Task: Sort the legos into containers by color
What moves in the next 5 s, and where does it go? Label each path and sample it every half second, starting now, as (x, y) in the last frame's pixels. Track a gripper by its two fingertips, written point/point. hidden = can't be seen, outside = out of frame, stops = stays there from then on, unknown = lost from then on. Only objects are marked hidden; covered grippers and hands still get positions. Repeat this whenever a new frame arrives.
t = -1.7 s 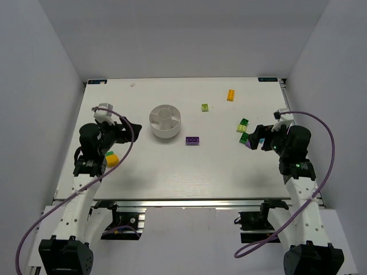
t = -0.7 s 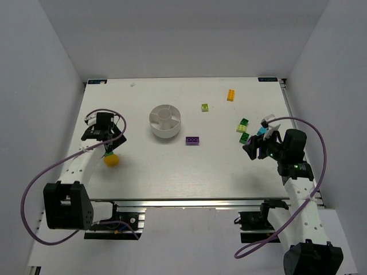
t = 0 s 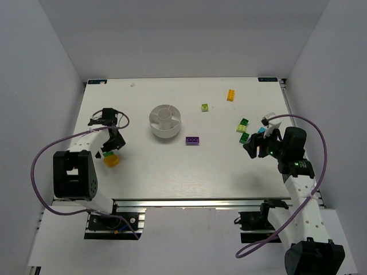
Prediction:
rounded yellow lego: (111, 160) (112, 160) (113, 160) (119, 155) (128, 147) (147, 141) stops
small green lego: (109, 154) (110, 154) (110, 154) (116, 149) (125, 141) (147, 133) hidden hidden hidden hidden hidden
robot's left gripper: (100, 157)/(116, 149) (102, 157)/(116, 150) (104, 159)/(116, 153) (106, 158)/(115, 153) (121, 145)/(129, 140) (146, 136)/(152, 132) (146, 133)/(152, 128) (146, 134)/(153, 129) (145, 137)/(152, 132) stops
robot's right gripper: (244, 145)/(255, 140) (243, 145)/(255, 140) (244, 145)/(255, 140) (244, 145)/(255, 140) (229, 158)/(237, 147) (191, 152)/(195, 145) (156, 149)/(166, 143) (149, 144)/(161, 140) (149, 137)/(156, 136) (148, 138)/(157, 136) (146, 139)/(157, 136)

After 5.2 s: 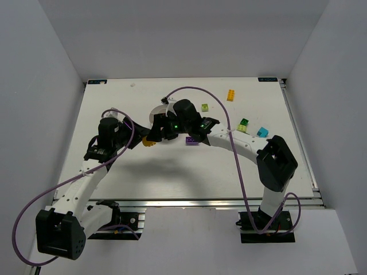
rounded yellow lego: (149, 140) (149, 140) (152, 139) (159, 134) (163, 123) (165, 112) (164, 113) (164, 114) stops
small green lego: hidden hidden (147, 126) (145, 119) hidden hidden hidden hidden hidden hidden (157, 125)
robot's left gripper: (144, 137)/(150, 130) (144, 136)/(150, 130) (144, 130)/(150, 124) (139, 123)/(146, 117) (137, 123)/(144, 118) (137, 124)/(146, 120) (139, 124)/(147, 121) (142, 125)/(151, 122) (146, 118)/(155, 118) (148, 119)/(156, 121) (148, 119)/(160, 122)
robot's right gripper: (146, 139)/(157, 136) (148, 141)/(153, 139) (151, 140)/(156, 138) (158, 138)/(163, 134) (170, 105)/(176, 101) (165, 114)/(170, 110) (163, 114)/(168, 111) (163, 116)/(171, 109) (168, 117)/(178, 110) (187, 118)/(196, 110) (195, 122)/(204, 114)

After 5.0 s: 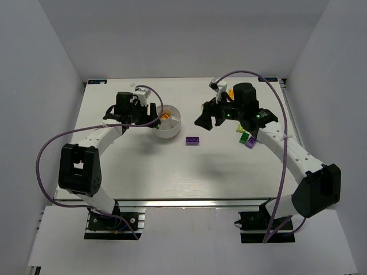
robot's left gripper: (148, 119)/(160, 122) (148, 110)/(148, 110) (136, 122)/(151, 124) (133, 122)/(149, 124) (133, 122)/(149, 124) (135, 122)/(151, 124) (149, 125)/(162, 127) stops
robot's right gripper: (195, 122)/(204, 114) (216, 112)/(216, 111) (236, 116)/(251, 115) (229, 96)/(243, 96) (225, 95)/(239, 97) (226, 99)/(228, 99) (225, 95)/(234, 95) (222, 86)/(235, 92) (223, 90)/(235, 96) (225, 91)/(233, 95) (226, 97)/(232, 99)

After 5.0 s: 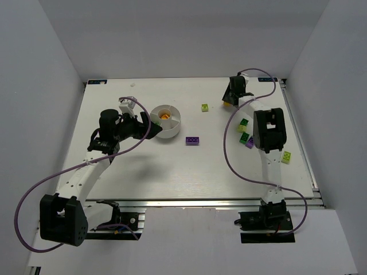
long orange lego: (228, 102) (217, 119) (203, 131) (196, 138) (193, 137) (172, 110) (165, 114) stops
robot's left gripper: (150, 126)/(162, 128) (162, 125)/(171, 124) (181, 130)/(188, 128) (189, 136)/(195, 135) (192, 135)/(195, 135) (169, 106)/(174, 106) (159, 110)/(164, 110) (158, 109)/(164, 109) (160, 105)/(165, 105) (157, 108)/(170, 108) (173, 102)/(173, 102)
robot's right gripper: (226, 98)/(232, 100) (214, 117)/(217, 113) (202, 139)/(202, 132) (194, 142)/(193, 135) (192, 144)/(192, 128) (206, 132)/(206, 132) (221, 125)/(221, 125) (224, 125)/(224, 125) (225, 126)/(225, 126) (224, 128)/(229, 123) (234, 126)/(234, 126)

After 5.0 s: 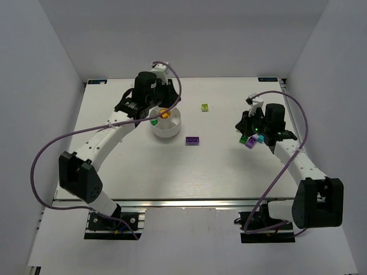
robot's left gripper: (177, 98)/(181, 98) (201, 108)/(212, 109) (220, 113)/(232, 115) (240, 117)/(251, 122) (240, 114)/(251, 119) (239, 114)/(251, 119) (238, 119)/(250, 123) (239, 120)/(249, 123) (240, 120)/(246, 122) (238, 120)/(243, 122) (229, 117)/(235, 119)
robot's right gripper: (236, 126)/(237, 125) (253, 121)/(255, 120) (251, 126)/(261, 127) (261, 117)/(272, 118) (266, 117)/(276, 119) (268, 118)/(278, 120) (268, 119)/(277, 121) stops

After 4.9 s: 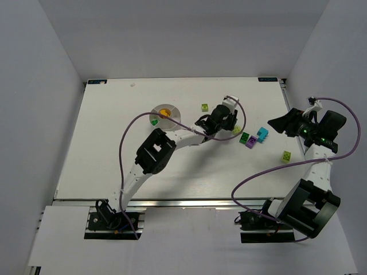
robot's left gripper: (230, 119)/(236, 121) (218, 110)/(225, 113) (157, 109)/(164, 109) (145, 118)/(151, 117) (148, 118)/(154, 116) (149, 115)/(155, 114) (150, 116)/(158, 114) (151, 111)/(153, 110) (138, 123)/(151, 124) stops
robot's right gripper: (269, 121)/(277, 123) (266, 124)/(272, 124) (258, 126)/(264, 126) (257, 127)/(262, 127) (256, 128)/(262, 128) (256, 128)/(262, 128) (256, 128)/(261, 128) (254, 130)/(259, 129) (239, 139)/(252, 133) (235, 136)/(248, 133) (237, 140)/(250, 138)

